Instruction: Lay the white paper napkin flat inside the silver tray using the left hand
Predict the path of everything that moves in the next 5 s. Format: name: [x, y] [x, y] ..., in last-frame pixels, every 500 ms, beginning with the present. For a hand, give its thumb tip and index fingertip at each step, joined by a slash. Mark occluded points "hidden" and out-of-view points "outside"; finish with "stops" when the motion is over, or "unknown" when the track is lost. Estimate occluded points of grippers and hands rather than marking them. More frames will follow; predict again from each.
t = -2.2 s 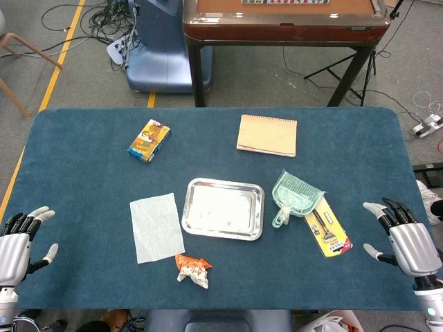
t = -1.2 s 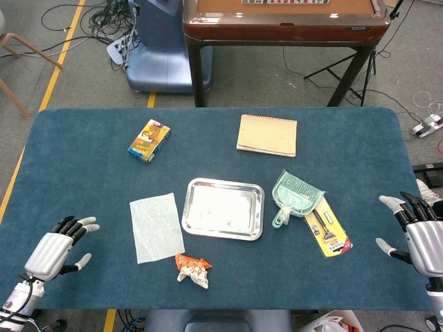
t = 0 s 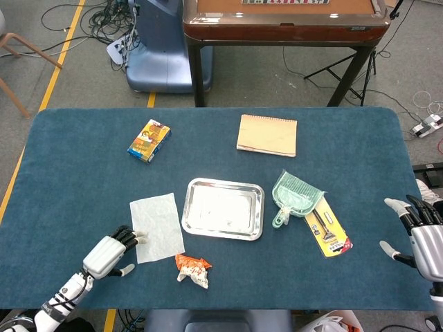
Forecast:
white paper napkin: [157, 228] [157, 228] [157, 228] [158, 227] [158, 224] [161, 211] [171, 197] [198, 201] [226, 208] [230, 212] [222, 211]
left robot hand: [134, 266]/[146, 241] [141, 260]/[149, 243] [146, 256]/[150, 246] [144, 252]/[145, 248] [144, 242]/[145, 238] [152, 217]/[154, 214] [172, 197]/[175, 195] [199, 192]/[203, 190] [224, 195]/[228, 194] [225, 209]/[229, 207] [207, 214]/[211, 211]
right robot hand: [381, 242]/[386, 200] [382, 242]/[386, 200] [382, 241]/[388, 199] [381, 241]/[387, 199] [384, 242]/[390, 200] [385, 243]/[391, 201] [386, 244]/[392, 202] [389, 245]/[396, 203] stops

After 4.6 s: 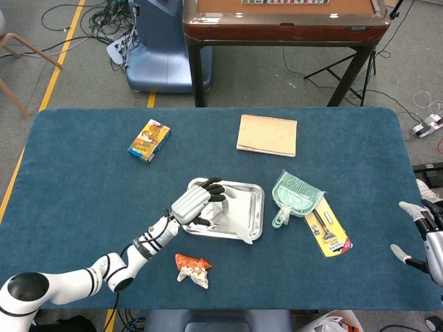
white paper napkin: [228, 212] [220, 210] [214, 210] [213, 211] [213, 211] [213, 211] [213, 211] [213, 211] [213, 211] [212, 205] [208, 199]
left robot hand: [223, 213]/[226, 210] [204, 215]/[207, 212] [192, 215]/[197, 211] [191, 218]/[200, 211] [200, 233]/[211, 220] [203, 245]/[218, 232] [206, 255]/[222, 243] [211, 259]/[225, 246] [215, 259]/[228, 247] [206, 255]/[219, 242] [191, 247]/[203, 234]

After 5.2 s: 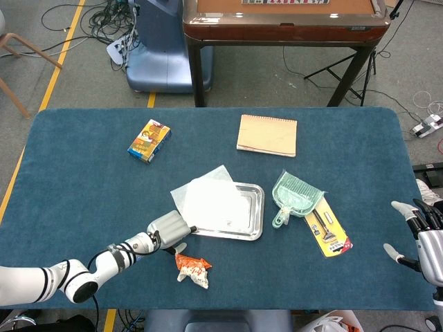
white paper napkin: [206, 198] [205, 196] [204, 195] [204, 195] [204, 195] [205, 196] [207, 199] [209, 207] [213, 212] stops
left robot hand: [186, 244]/[197, 231] [170, 226]/[181, 214] [176, 202]/[182, 184] [185, 190]/[188, 170] [194, 184]/[193, 166] [200, 186]/[200, 170] [206, 190]/[206, 174] [209, 197]/[210, 181] [211, 204]/[214, 189] [205, 207]/[208, 192] [191, 214]/[196, 199]

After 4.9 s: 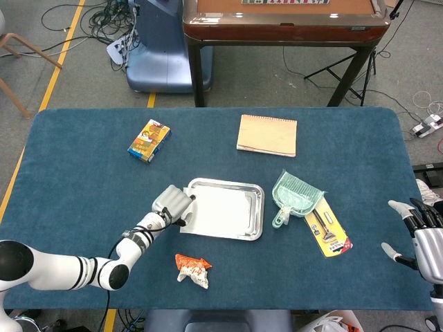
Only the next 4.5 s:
white paper napkin: [213, 212] [215, 213] [218, 212] [222, 211] stops
left robot hand: [190, 214]/[195, 199] [192, 216]/[197, 200] [195, 215]/[200, 200] [199, 214]/[204, 199] [202, 212]/[206, 198] [202, 209]/[205, 193] [180, 194]/[184, 174] [136, 189]/[138, 167] [99, 208]/[95, 182] [79, 223]/[71, 193]
right robot hand: [382, 244]/[389, 202] [385, 245]/[392, 203] [387, 246]/[395, 204] [390, 247]/[399, 204] [392, 247]/[401, 205] [392, 246]/[403, 205] [388, 244]/[397, 202] [379, 242]/[384, 200] [373, 240]/[373, 199] [369, 239]/[367, 198]

